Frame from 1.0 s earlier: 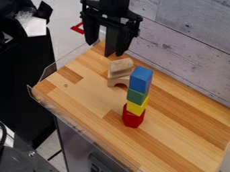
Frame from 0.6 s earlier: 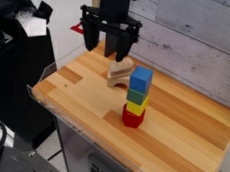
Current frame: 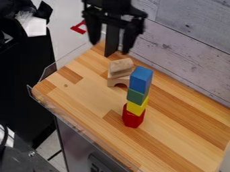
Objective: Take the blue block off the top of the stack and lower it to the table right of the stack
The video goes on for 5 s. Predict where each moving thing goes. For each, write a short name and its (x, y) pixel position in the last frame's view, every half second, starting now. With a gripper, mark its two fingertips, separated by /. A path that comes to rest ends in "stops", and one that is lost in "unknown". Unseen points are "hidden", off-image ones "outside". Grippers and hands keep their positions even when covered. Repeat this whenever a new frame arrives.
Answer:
blue block: (141, 79) (141, 79) (141, 79) (141, 79) (141, 80) (140, 81) (145, 69) (151, 60) (163, 79) (176, 98) (176, 110)
black robot gripper: (94, 44)/(125, 54) (110, 51)/(142, 62) (120, 58)/(153, 69) (127, 70)/(159, 81) (128, 80)/(156, 90) (127, 86)/(149, 94) (130, 76)/(153, 84) (136, 67)/(161, 76) (147, 84)/(172, 94) (160, 102)/(184, 114) (162, 114)/(184, 126)

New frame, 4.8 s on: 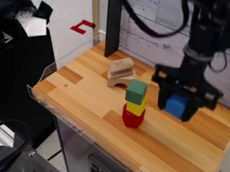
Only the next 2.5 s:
blue block: (177, 106) (175, 118) (177, 130) (182, 141) (178, 141) (173, 137)
black robot gripper: (162, 109)/(185, 121) (161, 121)/(183, 133) (163, 133)/(184, 145) (168, 143)/(189, 157) (164, 143)/(185, 156) (160, 141)/(181, 153)

